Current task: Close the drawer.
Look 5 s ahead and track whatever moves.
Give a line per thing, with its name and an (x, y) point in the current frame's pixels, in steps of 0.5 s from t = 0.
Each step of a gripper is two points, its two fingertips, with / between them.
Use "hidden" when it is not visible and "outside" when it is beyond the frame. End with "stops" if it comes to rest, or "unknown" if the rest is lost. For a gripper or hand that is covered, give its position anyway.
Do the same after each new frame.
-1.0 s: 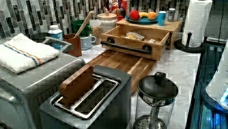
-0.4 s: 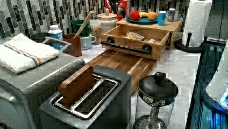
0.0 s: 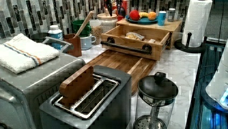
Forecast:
wooden drawer with black handle: (135, 41) (135, 41) (135, 41) (135, 41) (135, 41) (136, 41) (136, 41) (137, 40) (140, 38) (143, 36) (145, 34)
robot gripper: (111, 16)/(119, 14) (113, 22)/(124, 19) (120, 28)/(127, 25) (121, 37)/(124, 36) (120, 50)/(122, 49) (121, 55)/(122, 54) (123, 54)/(125, 53) (124, 54)/(126, 53) (127, 53)/(128, 51) (132, 48)/(133, 47) (135, 45)/(136, 44)

